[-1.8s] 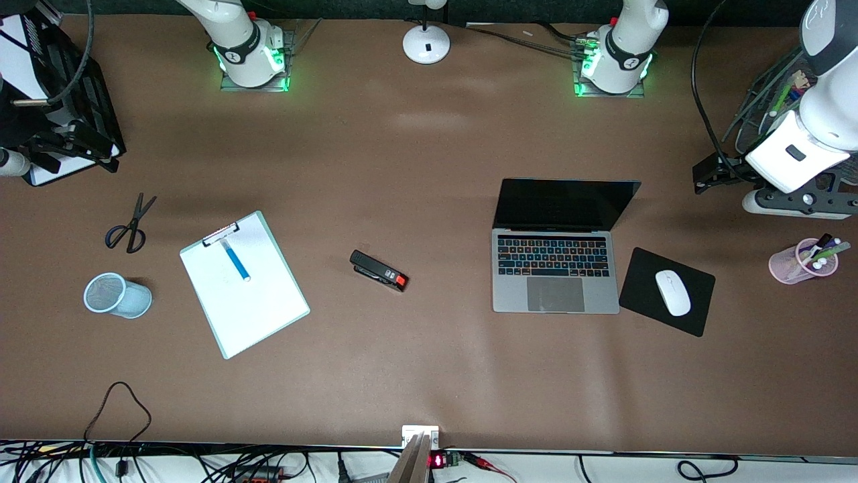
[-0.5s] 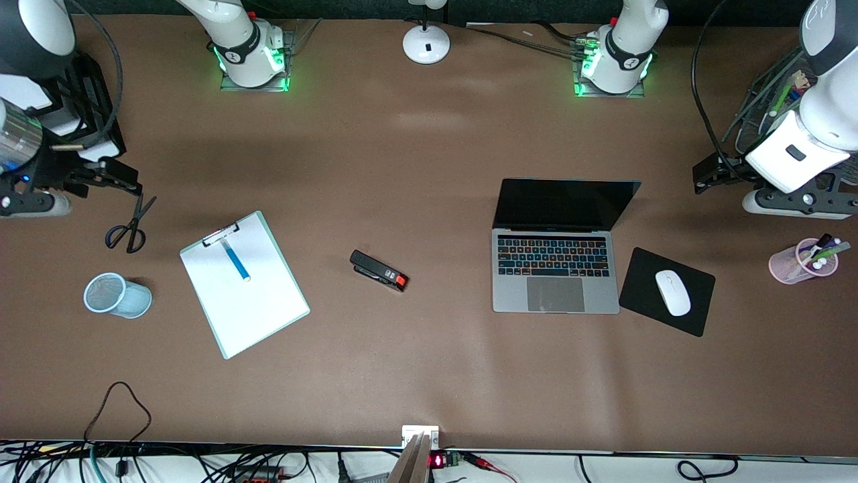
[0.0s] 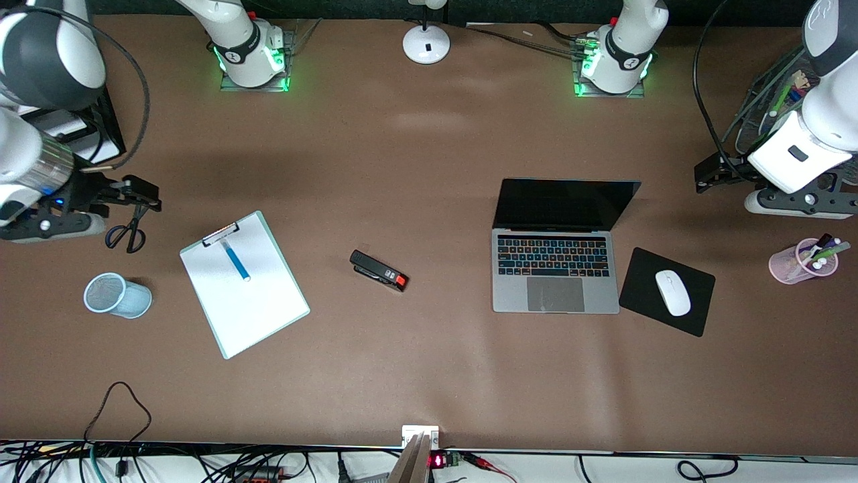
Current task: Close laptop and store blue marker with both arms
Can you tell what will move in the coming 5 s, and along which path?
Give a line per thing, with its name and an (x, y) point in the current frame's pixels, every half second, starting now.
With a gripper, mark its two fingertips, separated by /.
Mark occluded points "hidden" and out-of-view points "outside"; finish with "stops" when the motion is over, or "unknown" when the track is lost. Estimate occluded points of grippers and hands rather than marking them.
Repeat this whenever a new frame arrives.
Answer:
silver laptop: (560, 246) (560, 246) (560, 246) (560, 246) (560, 246) (560, 246) (560, 249) (558, 257) (555, 270) stops
robot's left gripper: (698, 189)/(752, 192) (686, 183)/(733, 188) (694, 186)/(702, 187) (655, 160)/(655, 161) (604, 142)/(605, 142) (582, 157)/(583, 157) (571, 183)/(571, 183) (568, 199)/(569, 199) (576, 227)/(576, 227) (576, 249)/(576, 249) (567, 269)/(568, 269)
robot's right gripper: (109, 213)/(157, 208) (135, 240)/(180, 225) (161, 261)/(196, 241) (190, 270)/(214, 252) (214, 281)/(233, 264) (230, 284)/(247, 268) (231, 285)/(247, 270) (232, 285)/(246, 272) stops

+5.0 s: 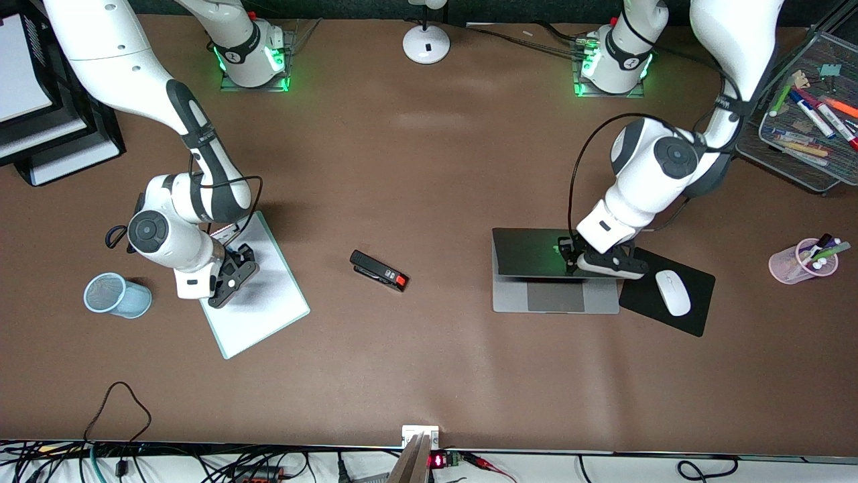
blue marker: hidden hidden hidden hidden hidden hidden (122, 281) (94, 280) (95, 282) (103, 287) (109, 293)
robot's left gripper: (568, 269)/(568, 269) (561, 282)/(561, 282) (558, 291)/(558, 291) (556, 296)/(557, 297) (554, 299)/(555, 299) (562, 301)/(563, 301) (589, 275)/(590, 275) (616, 224)/(635, 228) (636, 188)/(689, 195) (718, 199)/(772, 199) (711, 189)/(763, 191)
robot's right gripper: (239, 284)/(249, 273) (240, 283)/(248, 276) (240, 286)/(245, 280) (228, 293)/(233, 288) (198, 290)/(204, 284) (172, 284)/(178, 277) (138, 289)/(143, 281) (105, 286)/(110, 278) (109, 289)/(114, 281) (100, 293)/(105, 286) (108, 289)/(114, 279)

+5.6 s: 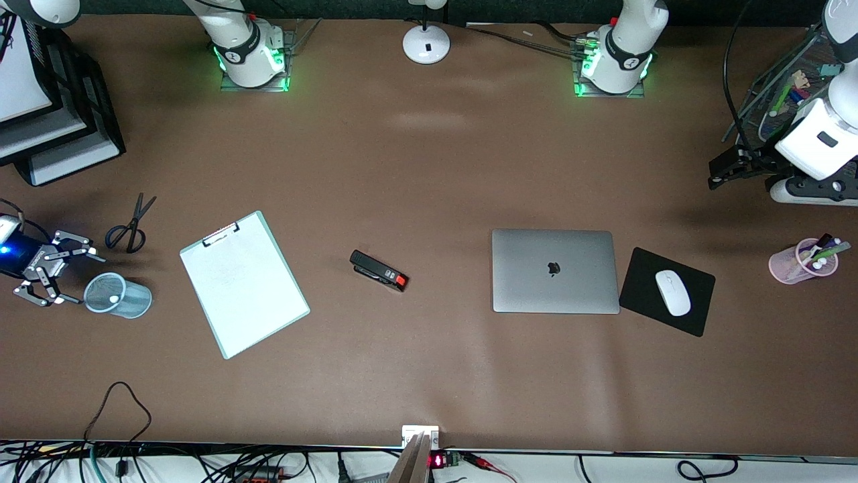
robot's right gripper: (86, 301)/(110, 264) (82, 296)/(102, 258) (56, 301)/(83, 261) (63, 297)/(97, 260) (76, 277)/(115, 248) (102, 234)/(145, 219) (91, 185)/(141, 177) (71, 161)/(123, 159) (59, 169)/(113, 168) stops

